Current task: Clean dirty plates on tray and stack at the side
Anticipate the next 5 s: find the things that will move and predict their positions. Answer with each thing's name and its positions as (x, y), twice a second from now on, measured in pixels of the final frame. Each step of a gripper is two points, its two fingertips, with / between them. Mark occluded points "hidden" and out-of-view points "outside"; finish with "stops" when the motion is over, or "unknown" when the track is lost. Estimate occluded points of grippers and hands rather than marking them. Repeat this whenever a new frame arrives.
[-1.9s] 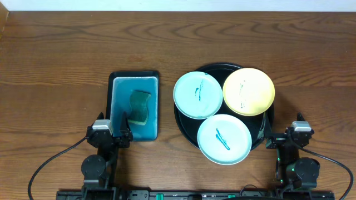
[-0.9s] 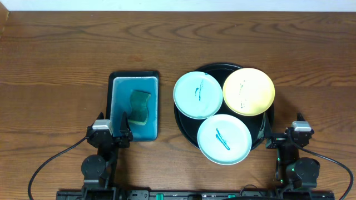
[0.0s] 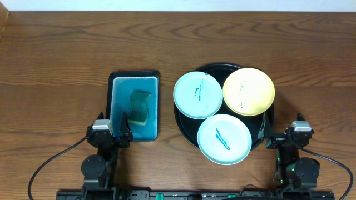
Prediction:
robot's left gripper: (103, 114)/(124, 113) (103, 114)/(124, 113) (103, 114)/(124, 113) (103, 114)/(124, 113) (103, 114)/(124, 113) (103, 114)/(124, 113) (104, 116)/(123, 113) (106, 114)/(125, 109) (113, 111)/(132, 106) (113, 104)/(133, 100) (119, 99)/(137, 97)
robot's right gripper: (265, 113)/(296, 114) (265, 113)/(296, 114) (265, 113)/(296, 114) (265, 113)/(296, 114) (265, 113)/(296, 114) (265, 113)/(296, 114) (266, 113)/(296, 114) (268, 112)/(297, 116) (258, 110)/(286, 115) (255, 108)/(283, 111) (253, 108)/(280, 111)

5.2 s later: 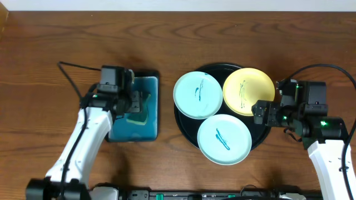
robot's left gripper: (125, 102)/(141, 101) (129, 108)/(143, 108) (131, 109)/(143, 109) (135, 108)/(142, 108) (136, 108)/(143, 108) (131, 101)/(141, 101) (135, 107)/(145, 106) (140, 107)/(141, 107) (138, 102)/(140, 102) (137, 107)/(139, 106) (137, 107)/(139, 106)
robot's right gripper: (252, 108)/(280, 111) (252, 108)/(280, 111) (252, 108)/(280, 111) (252, 108)/(280, 111) (252, 111)/(279, 113) (252, 111)/(279, 114) (252, 111)/(279, 114) (252, 112)/(279, 114) (247, 120)/(268, 123) (248, 130)/(255, 131) (241, 132)/(243, 133)

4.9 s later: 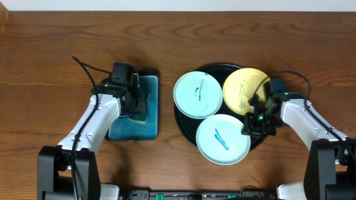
green and yellow sponge: (139, 107) (139, 107) (139, 108) (139, 108) (139, 107) (140, 103) (142, 96) (138, 90) (135, 87) (137, 89) (137, 95)
light blue plate: (223, 139) (220, 135) (218, 131) (217, 131) stops
mint plate with blue streaks: (198, 95) (198, 89) (199, 85) stops
robot's left gripper: (137, 107)/(139, 106) (137, 107)/(139, 107) (137, 108)/(139, 108) (137, 108)/(139, 108) (137, 108)/(139, 108) (137, 103)/(138, 103) (142, 96)/(144, 96) (136, 90)/(137, 90) (133, 88)/(134, 88) (134, 89)/(135, 89) (132, 95)/(134, 95)
robot's right gripper: (242, 133)/(246, 134) (241, 131)/(241, 131) (240, 129)/(243, 130) (239, 131)/(239, 131) stops

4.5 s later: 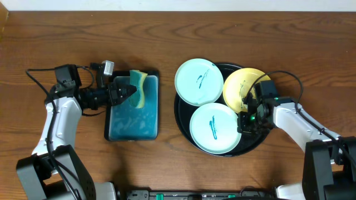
green and yellow sponge: (137, 89) (137, 95) (136, 102) (146, 102) (155, 103) (161, 103) (162, 104) (171, 95) (192, 94) (202, 103) (206, 112)
rectangular basin of blue water: (132, 105) (132, 105) (132, 105) (137, 105) (141, 104) (144, 104) stops
robot's left gripper: (134, 89)/(135, 89) (132, 95)/(134, 95) (135, 100)/(136, 100) (149, 103)/(151, 103) (158, 101)/(160, 101) (160, 102)/(162, 102) (159, 105)/(161, 105) (160, 95)/(161, 95) (190, 91)/(192, 91) (216, 117)/(218, 117) (216, 125)/(218, 125)

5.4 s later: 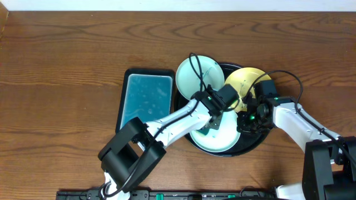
green and yellow sponge: (210, 119) (215, 123) (219, 126) (212, 118) (219, 127) (219, 126) (216, 123) (219, 124) (212, 121) (200, 112) (176, 107)
robot's left gripper: (203, 118)/(204, 119) (216, 123)/(218, 123) (219, 126)/(221, 127) (206, 114)/(208, 114) (216, 123)/(217, 124) (214, 123)/(216, 123) (202, 115)/(203, 116) (214, 122)/(216, 122) (203, 117)/(204, 118) (195, 107)/(197, 107) (153, 88)/(155, 88)

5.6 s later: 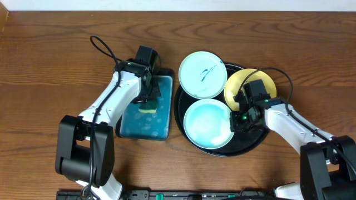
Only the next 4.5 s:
green and yellow sponge: (148, 101) (148, 103) (148, 105) stops
light blue plate: (209, 124) (218, 116) (226, 108) (226, 104) (218, 104) (217, 102) (220, 99) (223, 96) (229, 91) (259, 83)
robot's left gripper: (145, 97)/(147, 97) (146, 97)/(147, 97) (145, 103)/(147, 103) (145, 103)/(147, 103) (145, 103)/(147, 103) (145, 103)/(147, 103) (145, 103)/(147, 103) (145, 103)/(147, 103) (145, 103)/(147, 103) (145, 107)/(147, 106)
robot's right gripper: (232, 127)/(232, 127) (240, 118)/(240, 118) (255, 106)/(255, 106) (250, 97)/(250, 97) (237, 98)/(237, 98) (237, 96)/(237, 96) (241, 92)/(241, 92) (240, 91)/(240, 91) (249, 90)/(249, 90) (301, 96)/(301, 96)

